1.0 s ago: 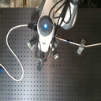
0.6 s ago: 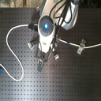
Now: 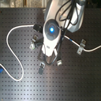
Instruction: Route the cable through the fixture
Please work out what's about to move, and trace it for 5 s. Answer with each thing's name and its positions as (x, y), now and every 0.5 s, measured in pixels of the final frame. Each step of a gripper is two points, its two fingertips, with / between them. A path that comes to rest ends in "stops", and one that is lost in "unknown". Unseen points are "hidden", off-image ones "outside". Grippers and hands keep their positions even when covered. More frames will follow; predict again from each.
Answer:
robot's right gripper: (53, 41)/(53, 40) (54, 38)/(55, 37) (54, 35)/(55, 35) (53, 35)/(54, 35) (53, 35)/(53, 35) (52, 35)/(53, 35) (53, 37)/(54, 38) (55, 42)/(55, 42) (56, 40)/(56, 41) (55, 38)/(56, 39) (58, 38)/(58, 39)

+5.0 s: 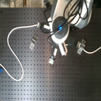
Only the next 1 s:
robot's right gripper: (58, 38)/(58, 39) (57, 37)/(57, 38) (56, 36)/(56, 37)

